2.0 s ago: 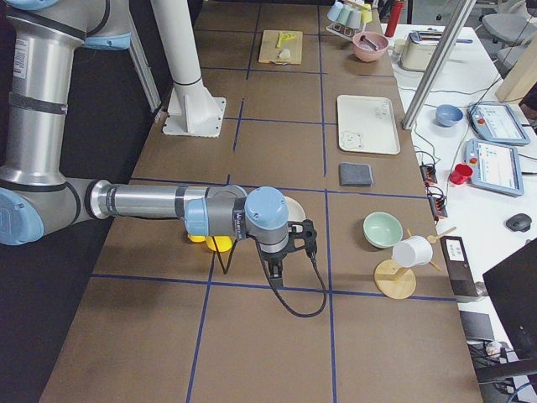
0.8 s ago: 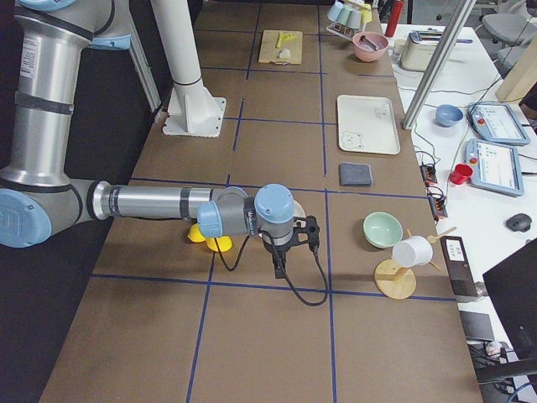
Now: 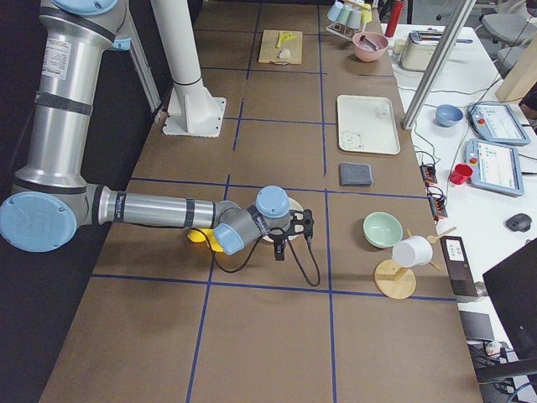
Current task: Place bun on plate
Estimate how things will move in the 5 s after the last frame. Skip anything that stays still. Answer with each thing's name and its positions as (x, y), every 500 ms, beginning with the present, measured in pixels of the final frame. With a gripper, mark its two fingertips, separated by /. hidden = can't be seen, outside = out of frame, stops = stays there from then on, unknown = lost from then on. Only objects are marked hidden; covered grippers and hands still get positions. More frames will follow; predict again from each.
round cream plate: (280, 219) (280, 219) (280, 218) (280, 217) (284, 209) (294, 190) (305, 155) (302, 137) (296, 126) (291, 116) (290, 114)
robot's right gripper: (282, 229)/(282, 255) (277, 229)/(277, 252) (274, 232)/(274, 254) (275, 234)/(276, 249) (277, 236)/(277, 238) (292, 209)/(292, 210) (302, 173)/(302, 174) (301, 143)/(301, 144) (294, 125)/(294, 126) (286, 126)/(286, 129) (296, 122)/(292, 136)

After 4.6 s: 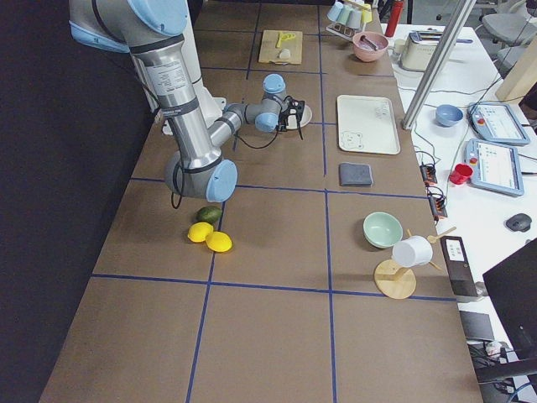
robot's left gripper: (294, 4)/(292, 10) (294, 4)/(292, 10) (296, 3)/(294, 9) (299, 3)/(296, 9) (303, 3)/(300, 9) (309, 7)/(305, 13) (303, 32)/(300, 39) (291, 49)/(290, 57) (285, 54)/(284, 61) (283, 60)/(283, 62) (286, 60)/(286, 62)
robot's right gripper: (287, 126)/(286, 131) (299, 122)/(295, 138) (317, 137)/(317, 154) (320, 181)/(327, 202) (291, 237)/(301, 263) (282, 246)/(289, 276) stops

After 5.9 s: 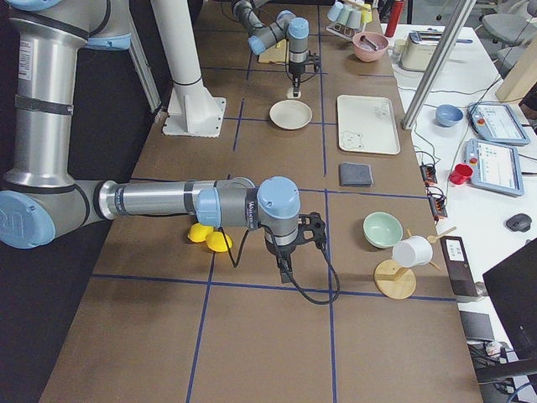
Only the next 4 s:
small white bun: (293, 93) (291, 102) (289, 111) (289, 116) stops
robot's left gripper: (294, 98)/(294, 100) (291, 119)/(291, 123) (290, 117)/(290, 125) (301, 91)/(299, 102) (315, 46)/(310, 54) (316, 15)/(312, 22) (307, 7)/(305, 14) (299, 3)/(297, 9) (297, 0)/(295, 7)

